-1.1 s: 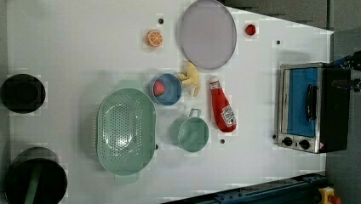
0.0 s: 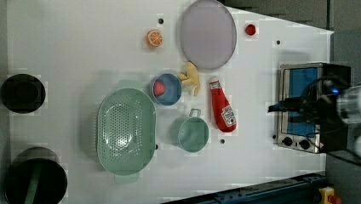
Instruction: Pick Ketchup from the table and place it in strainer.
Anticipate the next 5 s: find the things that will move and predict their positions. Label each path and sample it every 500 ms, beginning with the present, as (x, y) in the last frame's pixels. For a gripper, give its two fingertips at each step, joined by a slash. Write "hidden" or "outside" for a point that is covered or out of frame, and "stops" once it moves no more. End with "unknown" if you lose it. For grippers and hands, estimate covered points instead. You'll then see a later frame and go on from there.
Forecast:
red ketchup bottle: (223, 107) (223, 107) (223, 107) (224, 107) (233, 107) (244, 108) (277, 100) (232, 115) (172, 129) (142, 133) (126, 137)
robot gripper: (268, 109)/(288, 119) (251, 111)/(268, 118) (233, 114)/(249, 117) (219, 116)/(232, 116) (227, 116)/(240, 116) (236, 116)/(249, 117) (267, 111)/(282, 114) (223, 128)/(238, 131) (162, 141)/(177, 143) (134, 142)/(151, 143) (137, 133)/(159, 136)

